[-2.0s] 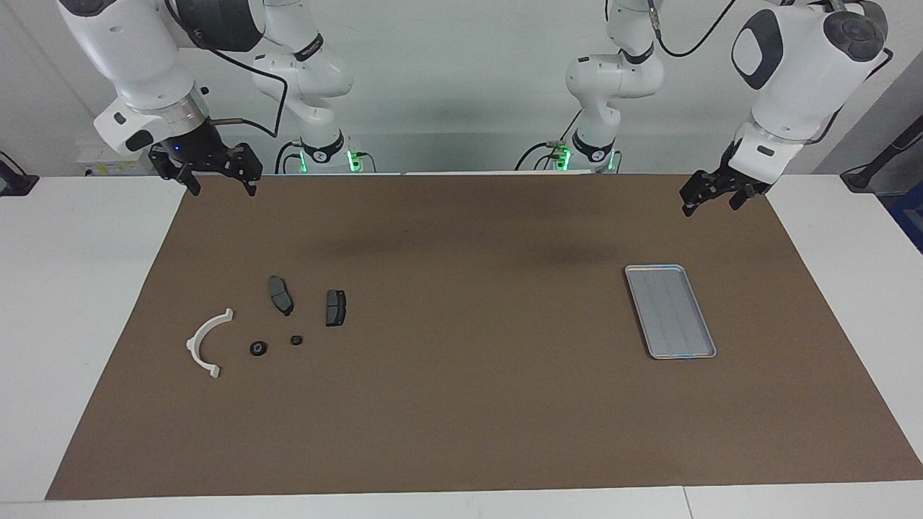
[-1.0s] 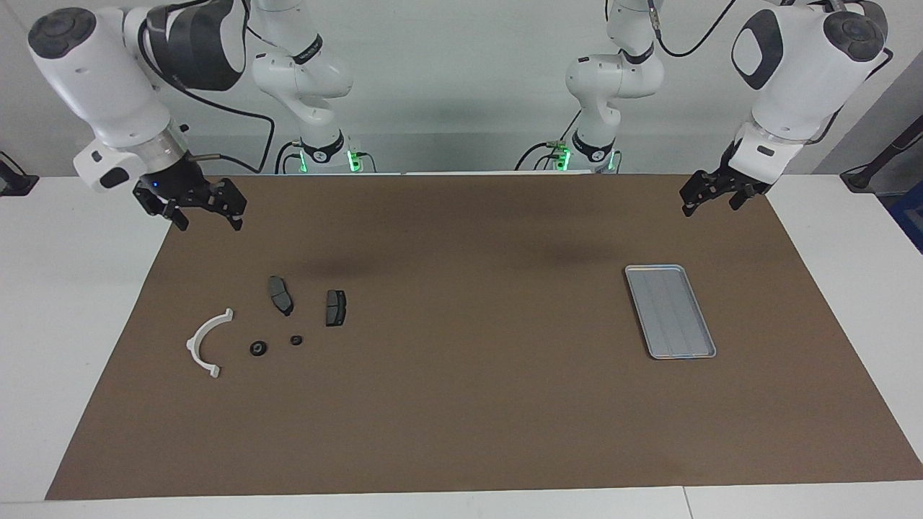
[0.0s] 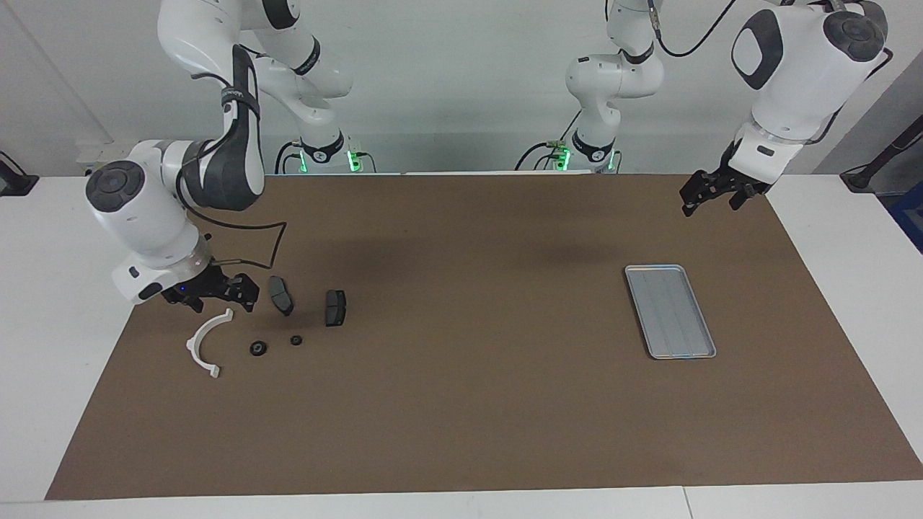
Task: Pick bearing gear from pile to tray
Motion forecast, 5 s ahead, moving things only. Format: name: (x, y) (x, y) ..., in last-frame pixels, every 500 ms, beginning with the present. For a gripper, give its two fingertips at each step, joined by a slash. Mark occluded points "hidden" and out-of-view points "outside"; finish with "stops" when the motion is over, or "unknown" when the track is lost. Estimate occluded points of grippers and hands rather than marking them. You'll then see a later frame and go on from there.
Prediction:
larger black bearing gear: (258, 347) (258, 347) (258, 347) (258, 347) (268, 341) (295, 322) (429, 270) (467, 258) (469, 270) (472, 282) (472, 285)
robot's right gripper: (207, 324)/(253, 324) (223, 351)/(266, 350) (236, 350)/(277, 348) (247, 347)/(272, 345) (247, 346)/(263, 345) (311, 311)/(329, 311) (435, 263)/(450, 265) (458, 267)/(473, 269) (465, 278)/(479, 279) stops

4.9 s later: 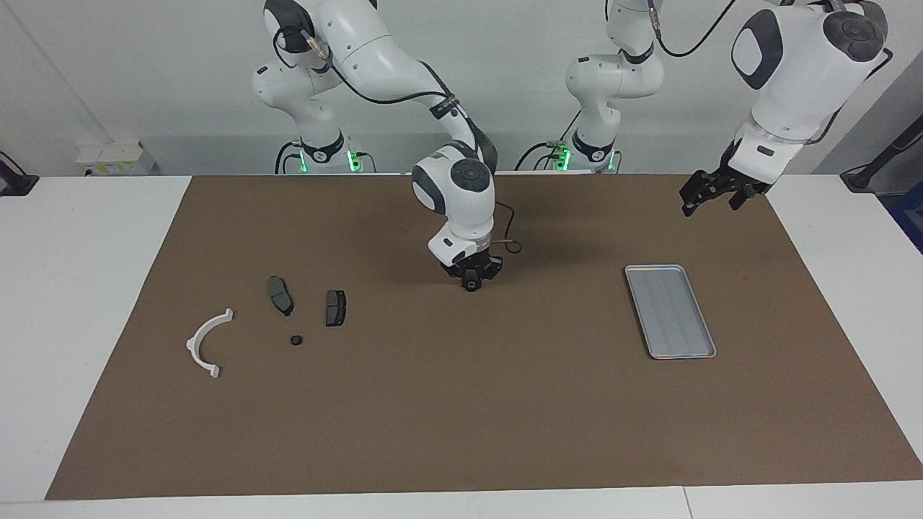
smaller black bearing gear: (296, 340) (296, 340) (296, 340) (296, 340) (296, 340) (296, 340) (296, 340) (296, 340) (296, 340) (293, 344) (270, 342)
robot's left gripper: (689, 212)/(732, 206) (689, 212)/(732, 206) (689, 212)/(732, 206) (687, 212)/(731, 205) (681, 213)/(724, 206) (606, 240)/(644, 229) (535, 274)/(571, 262) (471, 301)/(506, 287) (460, 298)/(494, 284) (456, 294)/(489, 281) (456, 294)/(485, 281)
robot's right gripper: (464, 285)/(477, 286) (454, 285)/(488, 288) (362, 330)/(404, 332) (285, 344)/(329, 342) (279, 339)/(321, 334) (270, 337)/(311, 332) (275, 338)/(312, 334) (280, 344)/(313, 340) (290, 346)/(301, 344) (281, 349)/(292, 348) (263, 344)/(275, 342)

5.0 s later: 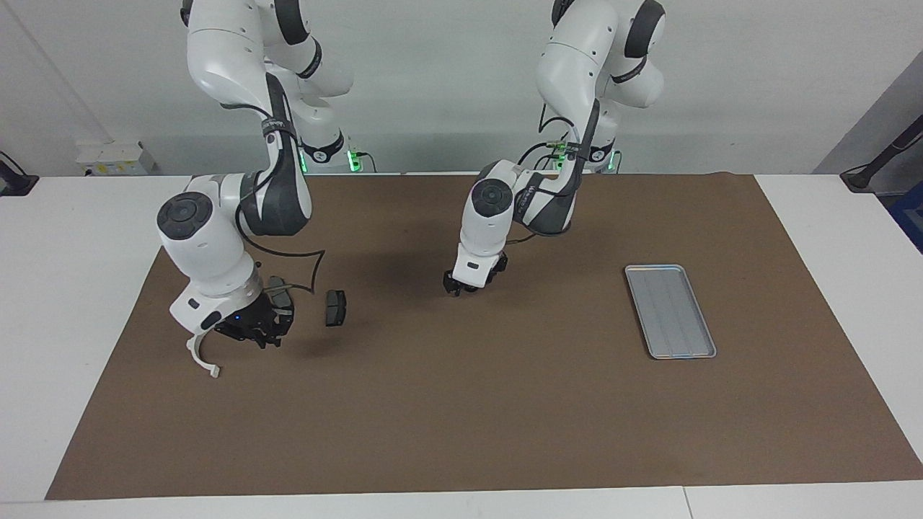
larger black bearing gear: (472, 285) (472, 285) (472, 285) (503, 281) (578, 275) (645, 279) (654, 281) stops
smaller black bearing gear: (270, 342) (265, 342) (264, 342) (296, 337) (377, 316) (459, 278) (475, 280) stops
robot's left gripper: (455, 294)/(485, 281) (459, 294)/(483, 284) (466, 291)/(478, 286) (496, 289)/(507, 283) (577, 279)/(590, 274) (649, 284)/(662, 282) (655, 287)/(667, 284) (651, 286)/(663, 283) (649, 285)/(663, 283) (648, 285)/(681, 279) (590, 291)/(622, 278)
robot's right gripper: (264, 344)/(276, 342) (260, 344)/(271, 343) (259, 344)/(271, 342) (269, 343)/(281, 342) (382, 319)/(392, 320) (457, 278)/(467, 279) (472, 285)/(481, 286) (469, 284)/(486, 287) (452, 291)/(486, 297) (351, 327)/(392, 328) (238, 319)/(289, 313)

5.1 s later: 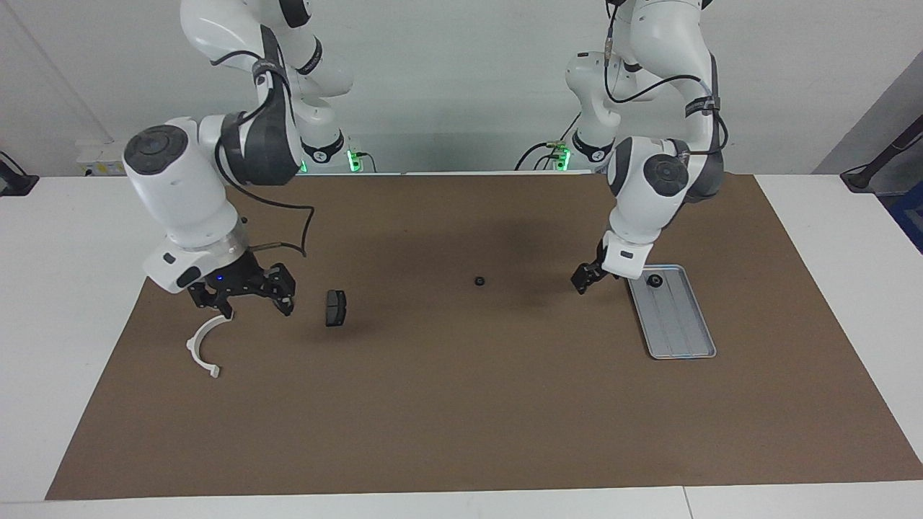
smaller black bearing gear: (479, 281) (479, 281) (479, 281) (479, 281) (479, 281) (479, 281) (477, 282) (534, 275) (632, 291) (652, 300) (665, 306)
robot's left gripper: (572, 291)/(604, 277) (496, 299)/(527, 282) (467, 294)/(500, 279) (466, 291)/(496, 279) (467, 291)/(493, 279) (473, 290)/(484, 285) (488, 287)/(495, 283) (573, 281)/(581, 278) (640, 298)/(649, 296) (653, 307)/(661, 305) (662, 311)/(670, 309)
robot's right gripper: (223, 305)/(275, 299) (198, 232)/(251, 229) (208, 203)/(260, 202) (206, 195)/(259, 194) (196, 190)/(251, 188) (192, 190)/(246, 189) (194, 184)/(248, 183) stops

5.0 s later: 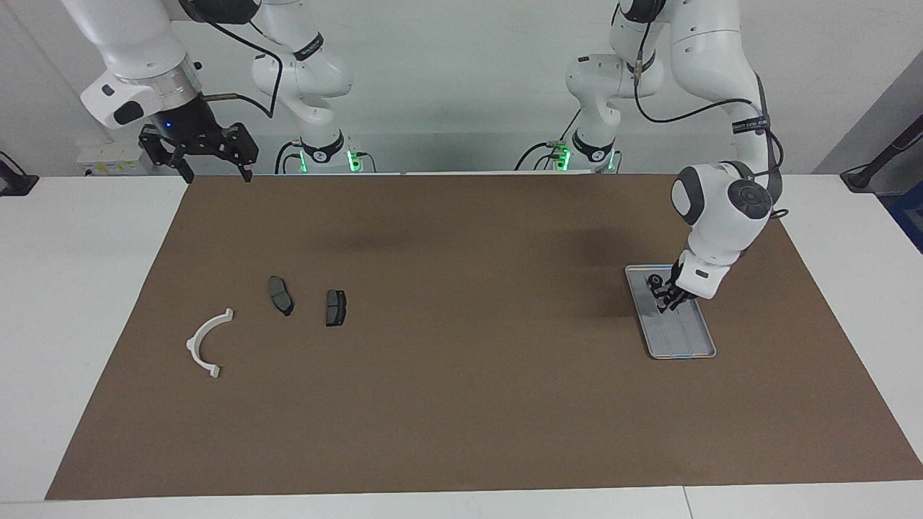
robot's left gripper: (662, 311)/(670, 309) (671, 322)/(679, 320) (675, 327)/(683, 325) (674, 327)/(683, 325) (667, 328)/(698, 319) (687, 315)/(720, 303) (695, 253)/(731, 242) (690, 204)/(728, 195) (688, 213)/(726, 204) (678, 221)/(717, 213) (678, 221)/(717, 213)

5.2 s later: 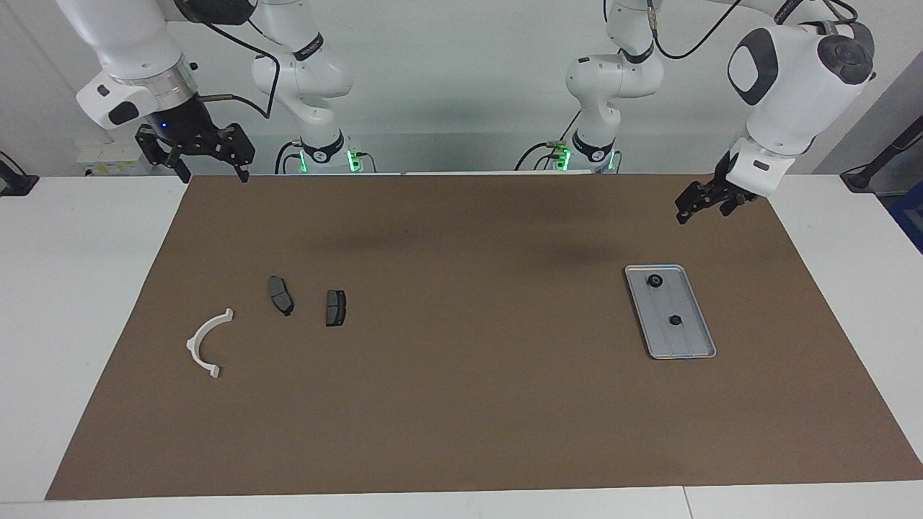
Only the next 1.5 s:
robot's left gripper: (683, 220)/(722, 212) (685, 218)/(725, 210) (685, 216)/(726, 208) (691, 204)/(732, 196)

